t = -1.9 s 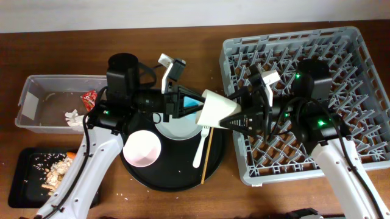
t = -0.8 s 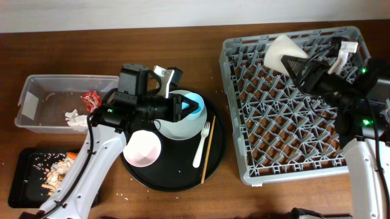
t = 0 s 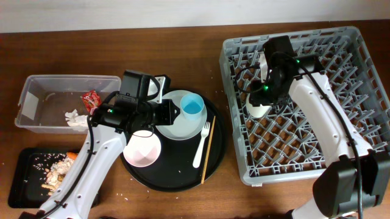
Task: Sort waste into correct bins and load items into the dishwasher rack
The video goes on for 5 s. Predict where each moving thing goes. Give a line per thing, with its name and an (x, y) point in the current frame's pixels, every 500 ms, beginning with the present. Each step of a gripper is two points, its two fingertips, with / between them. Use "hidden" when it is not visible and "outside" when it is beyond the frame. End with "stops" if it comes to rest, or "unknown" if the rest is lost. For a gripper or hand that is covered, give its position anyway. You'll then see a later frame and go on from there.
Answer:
white cup: (258, 105) (255, 108) (251, 111) (250, 112) hidden (250, 112) stops
light blue cup: (192, 106) (192, 106) (192, 106) (183, 108) (200, 104) (206, 104) (201, 106) (213, 95) (264, 90) (273, 89) (267, 91)
robot's left gripper: (175, 111)/(179, 111) (174, 111)/(180, 111) (168, 100)/(178, 99) (179, 109)/(179, 109) (204, 97)/(204, 97) (207, 100)/(207, 100) (201, 107)/(201, 107) (183, 104)/(190, 105) (172, 111)/(182, 111) stops
robot's right gripper: (253, 100)/(267, 99) (248, 108)/(269, 106) (252, 100)/(281, 97) (256, 107)/(285, 105) (231, 109)/(230, 95) (213, 121)/(212, 106) (208, 117)/(208, 105) (213, 99)/(219, 89) (275, 82)/(291, 80) (268, 86)/(282, 84) (267, 87)/(281, 85)

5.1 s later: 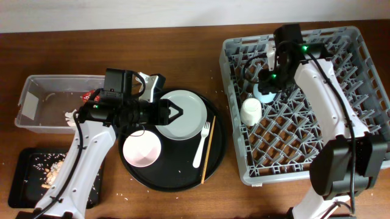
pink bowl: (142, 148) (142, 148) (142, 148) (142, 148) (142, 148) (148, 147) (153, 131) (169, 119) (181, 121) (233, 92) (306, 59)
robot's left gripper: (171, 112)/(182, 112) (171, 113)/(182, 113) (132, 131)/(147, 130) (122, 156)/(135, 152) (122, 157)/(135, 152) (132, 158)/(139, 155) (133, 132)/(133, 132) (152, 123)/(152, 123) (168, 123)/(168, 123) (158, 111)/(168, 110) (139, 107)/(167, 101)
robot's right gripper: (262, 88)/(276, 86) (261, 93)/(277, 91) (251, 92)/(280, 90) (250, 93)/(278, 92) (250, 93)/(278, 92) (250, 93)/(278, 92) (250, 93)/(278, 92) (206, 106)/(230, 101) (196, 114)/(202, 112) (217, 103)/(217, 103) (357, 42)/(357, 42)

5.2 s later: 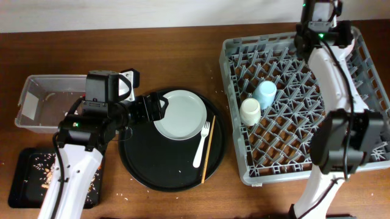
pink bowl: (338, 46) (310, 62) (302, 69) (300, 70) (297, 71) stops
white plastic fork: (201, 145) (201, 145) (201, 145) (201, 145) (201, 145) (201, 145) (201, 145) (201, 145) (200, 143) (239, 128) (300, 110)
robot's left gripper: (139, 107)/(167, 101) (139, 107)/(167, 101) (139, 107)/(167, 101) (139, 107)/(167, 101) (139, 107)/(167, 101) (123, 102)/(153, 94) (114, 108)/(145, 99) stops
robot's right gripper: (349, 39)/(349, 39) (305, 56)/(313, 51) (321, 43)/(335, 43) (291, 73)/(292, 73) (254, 96)/(267, 97) (196, 139)/(208, 138) (200, 127)/(210, 127) (198, 145)/(205, 146) (202, 144)/(203, 145) (214, 124)/(214, 124) (304, 104)/(305, 104)

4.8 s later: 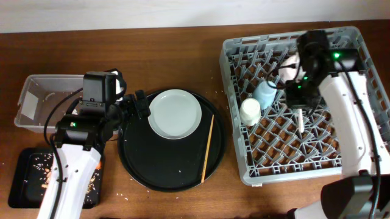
white plastic fork: (299, 109) (302, 110) (293, 126) stops
wooden chopstick: (208, 148) (208, 148) (208, 148) (208, 148) (208, 148) (208, 148) (208, 148) (209, 136) (303, 103) (296, 108) (285, 122)
robot's right gripper: (298, 104)/(298, 104) (300, 106)/(300, 106) (277, 108)/(297, 109) (213, 122)/(216, 123) (208, 142)/(212, 144) (202, 145)/(209, 147) (205, 148)/(212, 150) (202, 139)/(203, 139) (300, 99)/(300, 99) (293, 107)/(294, 107) (262, 91)/(273, 91)

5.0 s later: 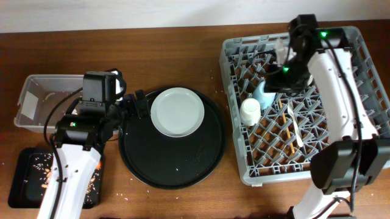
pale grey plate: (177, 112) (177, 112) (177, 112) (180, 109) (324, 69) (326, 104) (321, 104) stops
robot's right gripper: (262, 91)/(273, 91) (192, 104)/(202, 104) (197, 116)/(204, 116) (206, 105)/(206, 105) (360, 66)/(360, 66) (357, 94)/(358, 94) (310, 64)/(347, 64) (280, 60)/(311, 60) (307, 87)/(353, 75) (272, 134)/(309, 120) (271, 134)/(302, 130)

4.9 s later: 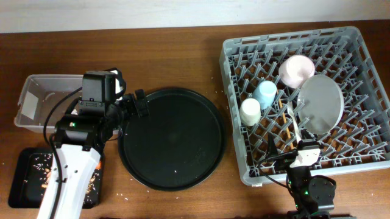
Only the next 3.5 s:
robot's left gripper: (114, 107)/(145, 98) (114, 107)/(145, 98) (93, 112)/(129, 104) (106, 146)/(136, 145) (101, 139)/(134, 139) (97, 139)/(131, 139) stops

